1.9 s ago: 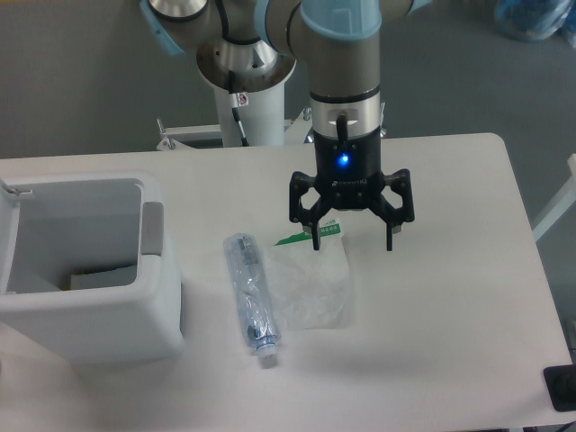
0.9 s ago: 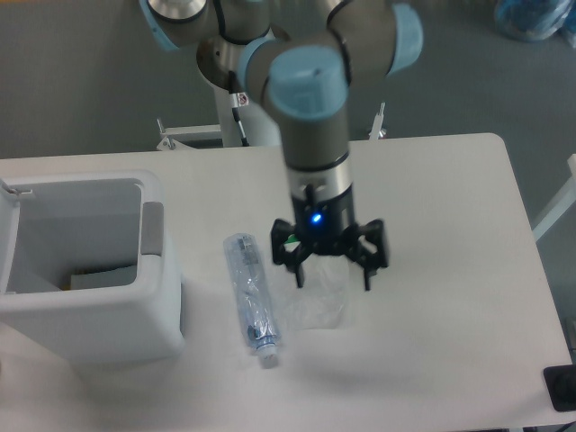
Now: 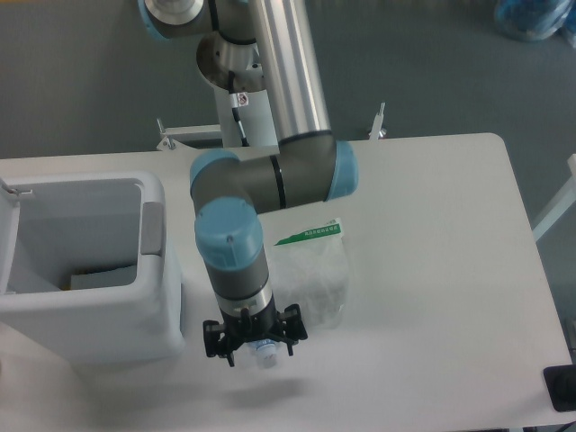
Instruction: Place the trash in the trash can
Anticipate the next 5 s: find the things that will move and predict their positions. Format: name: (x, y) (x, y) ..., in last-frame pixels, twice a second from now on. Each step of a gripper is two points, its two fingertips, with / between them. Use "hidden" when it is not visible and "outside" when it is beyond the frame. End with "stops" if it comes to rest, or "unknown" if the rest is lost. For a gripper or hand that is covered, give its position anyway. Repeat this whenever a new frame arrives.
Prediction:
clear plastic bottle: (252, 296) (252, 296) (252, 296) (252, 296) (252, 296) (252, 296) (260, 294) (291, 286) (277, 268) (206, 237) (139, 233)
gripper: (286, 352)/(232, 363) (290, 352)/(240, 364) (290, 355)/(241, 367) (289, 355)/(249, 364) (283, 357)/(255, 364) (278, 358)/(260, 362) (283, 359)/(266, 363) (317, 357)/(294, 361) (341, 334)/(310, 336) (207, 274)/(171, 272) (89, 266)/(53, 259)

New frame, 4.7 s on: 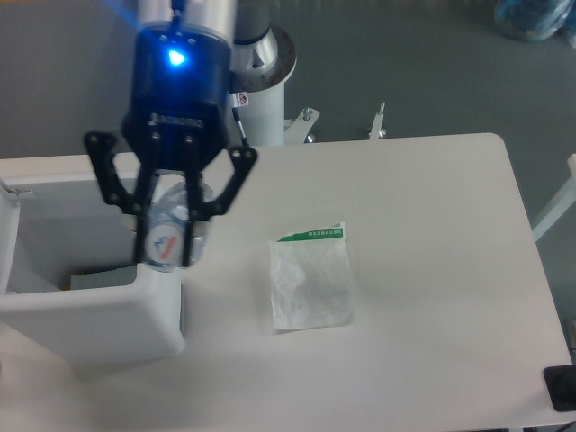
clear plastic bottle: (176, 226) (121, 237) (66, 248) (56, 263) (72, 281) (79, 283) stops
gripper: (182, 259)/(146, 256) (61, 276)/(27, 269) (17, 303)/outside (40, 304)/outside (102, 273)/(16, 253) (315, 276)/(243, 280) (380, 304)/(315, 314) (385, 300)/(326, 289) (380, 304)/(327, 288) (374, 324)/(326, 306) (375, 323)/(329, 305)

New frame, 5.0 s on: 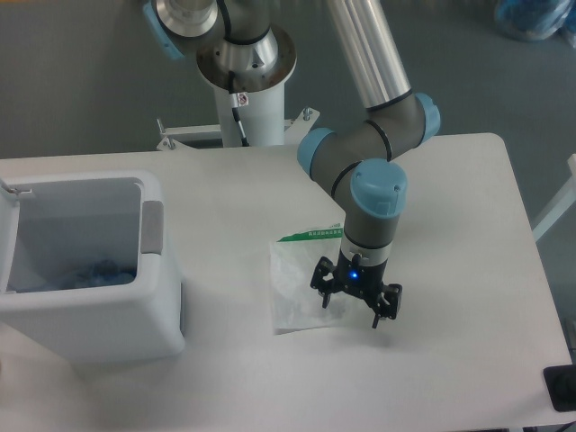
white plastic bag with green strip: (311, 279) (310, 279) (310, 280) (309, 280) (322, 300) (349, 342) (344, 331) (239, 267) (160, 234) (81, 202) (79, 215)
gripper: (375, 323)/(329, 305) (368, 318)/(326, 299) (348, 311)/(338, 307) (343, 309)/(343, 309) (355, 305)/(355, 305) (385, 319)/(385, 319) (392, 294)/(392, 294) (286, 212)/(286, 212) (160, 154)/(160, 154) (119, 162)/(119, 162) (115, 183)/(115, 183)

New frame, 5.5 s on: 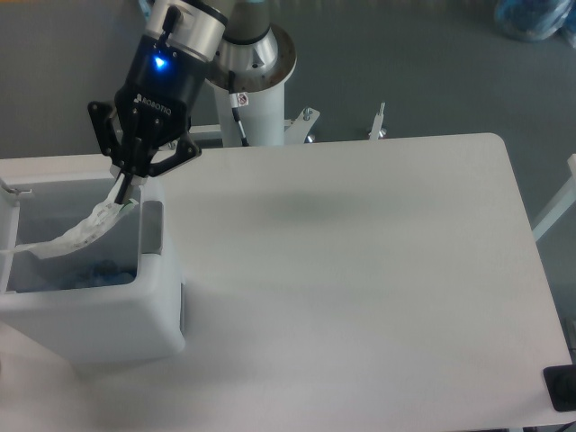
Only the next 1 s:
white plastic bag with green strip: (84, 230) (91, 255) (100, 274)
gripper: (117, 202)/(117, 202) (154, 211)/(90, 181) (190, 209)/(118, 179)

